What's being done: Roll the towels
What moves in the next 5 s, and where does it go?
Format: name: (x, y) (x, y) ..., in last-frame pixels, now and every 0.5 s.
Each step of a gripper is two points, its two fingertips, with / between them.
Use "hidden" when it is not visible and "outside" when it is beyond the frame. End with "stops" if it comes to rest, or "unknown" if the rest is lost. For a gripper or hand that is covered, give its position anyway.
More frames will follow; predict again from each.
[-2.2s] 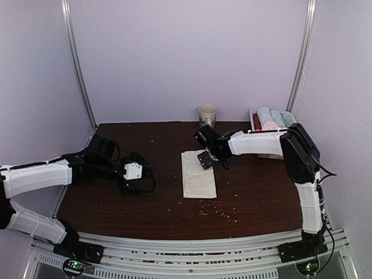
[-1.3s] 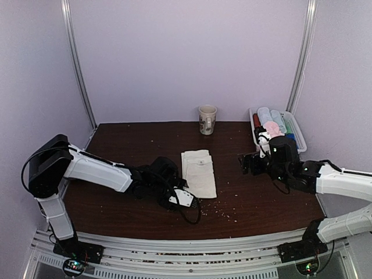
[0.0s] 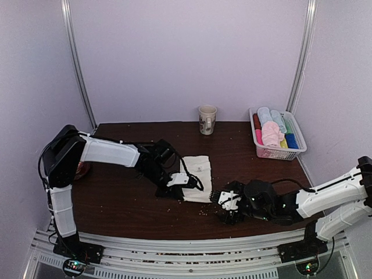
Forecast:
cream towel: (196, 178) (193, 182) (192, 184) (191, 184) (190, 184) (190, 183) (191, 183) (191, 183) (191, 183) (192, 182) (195, 181)
robot's left gripper: (183, 199)/(183, 200) (179, 203)/(179, 204) (178, 205)/(178, 205) (178, 202)/(175, 206) (174, 185)/(169, 199) (172, 197)/(167, 212) (174, 198)/(171, 208) (177, 196)/(173, 207) (178, 196)/(176, 203) (179, 198)/(178, 199) (184, 200)/(183, 201)
robot's right gripper: (215, 213)/(223, 188) (203, 215)/(207, 193) (197, 207)/(198, 202) (196, 207)/(196, 207) (193, 206)/(193, 206) (194, 204)/(194, 204) (195, 203)/(196, 203) (196, 203)/(196, 203) (197, 203)/(197, 203) (197, 203)/(197, 203) (213, 191)/(218, 184)

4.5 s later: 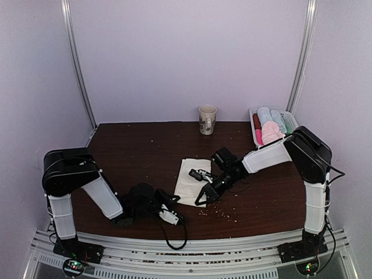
cream towel: (192, 182) (195, 181) (196, 181) (195, 182) (193, 183) (189, 184) (186, 188) stops
robot's left gripper: (179, 198)/(178, 199) (184, 200)/(183, 201) (184, 200)/(184, 201) (183, 200)/(183, 201) (180, 202)/(180, 203) (177, 192)/(172, 203) (162, 184)/(158, 203) (161, 186)/(157, 206) (167, 195)/(164, 210) (172, 199)/(168, 210) (171, 204)/(171, 205)
robot's right gripper: (197, 203)/(197, 203) (214, 192)/(220, 184) (212, 213)/(216, 197) (198, 210)/(200, 196) (193, 200)/(193, 200) (188, 205)/(188, 204) (186, 209)/(186, 208) stops

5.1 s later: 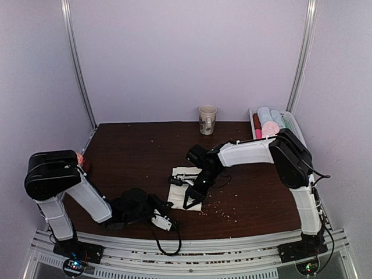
cream towel: (186, 189) (186, 188) (187, 188) (187, 187) (187, 184) (188, 181) stops
robot's left gripper: (172, 205)/(172, 205) (173, 206)/(173, 206) (173, 205)/(173, 205) (173, 203)/(173, 204) (174, 198)/(174, 199) (175, 194)/(175, 194) (175, 194)/(175, 195) (175, 194)/(175, 195) (174, 192)/(173, 196) (170, 181)/(166, 194) (161, 172)/(156, 193)
robot's right gripper: (185, 208)/(186, 207) (191, 207)/(194, 203) (206, 203)/(216, 186) (226, 177)/(245, 161) (213, 202)/(226, 177) (197, 214)/(199, 192) (191, 202)/(193, 187) (193, 196)/(193, 192) stops

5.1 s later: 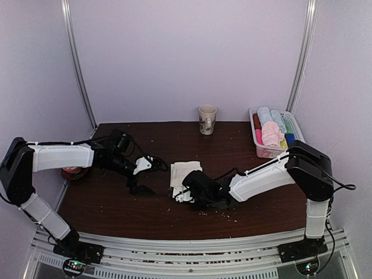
cream towel: (186, 180) (183, 182) (180, 185) (178, 189) (178, 193) (179, 194) (182, 193) (184, 191) (186, 189) (185, 189) (183, 189)
robot's left gripper: (159, 170)/(155, 193) (152, 171)/(150, 195) (153, 181)/(150, 202) (160, 189)/(156, 208) (165, 196)/(159, 212) (166, 201)/(164, 207) (170, 203)/(169, 205) (172, 202)/(171, 203) stops
robot's right gripper: (190, 195)/(190, 193) (186, 197)/(186, 195) (182, 199)/(182, 197) (180, 204)/(181, 203) (181, 208)/(181, 207) (181, 209)/(181, 208) (184, 210)/(186, 203) (200, 200)/(204, 184) (203, 211)/(208, 190) (194, 217)/(194, 198) (189, 206)/(189, 197)

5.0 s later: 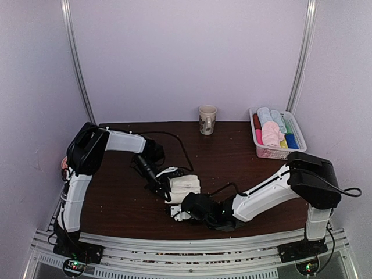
cream towel: (183, 189) (179, 191) (176, 192) (173, 194) (173, 194) (174, 194) (176, 194) (182, 192) stops
robot's left gripper: (170, 200)/(170, 201) (169, 189)/(162, 198) (155, 179)/(149, 198) (150, 184)/(146, 203) (158, 193)/(154, 209) (163, 191)/(161, 204) (164, 196)/(164, 197) (171, 196)/(171, 198) (175, 196)/(175, 198) stops
robot's right gripper: (189, 206)/(189, 197) (186, 203)/(186, 202) (182, 202)/(183, 201) (177, 203)/(177, 202) (177, 202)/(177, 201) (177, 201)/(177, 200) (177, 201)/(178, 200) (190, 194)/(194, 184) (210, 207)/(216, 190) (193, 204)/(198, 186) (186, 202)/(187, 189)

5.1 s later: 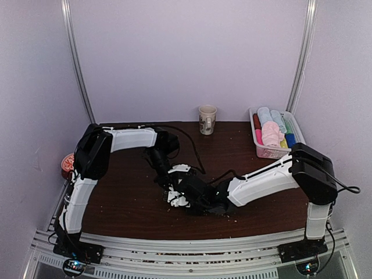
cream towel: (184, 191) (184, 191) (182, 191) (179, 190) (179, 190) (181, 189) (182, 188) (183, 188) (186, 184) (212, 165) (270, 130)
robot's left gripper: (176, 196)/(175, 197) (176, 192)/(173, 198) (164, 166)/(160, 184) (163, 174)/(160, 189) (174, 183)/(171, 195) (176, 185)/(174, 191) (177, 185)/(175, 191) (177, 185)/(175, 191) (177, 182)/(174, 194) (153, 136)/(157, 161) (138, 155)/(142, 178)
robot's right gripper: (186, 201)/(187, 192) (186, 197)/(187, 194) (181, 197)/(182, 195) (178, 191)/(180, 190) (178, 189)/(179, 188) (178, 189)/(182, 186) (180, 188)/(190, 182) (181, 191)/(190, 186) (184, 189)/(186, 188) (216, 153)/(219, 153) (282, 118)/(285, 119)

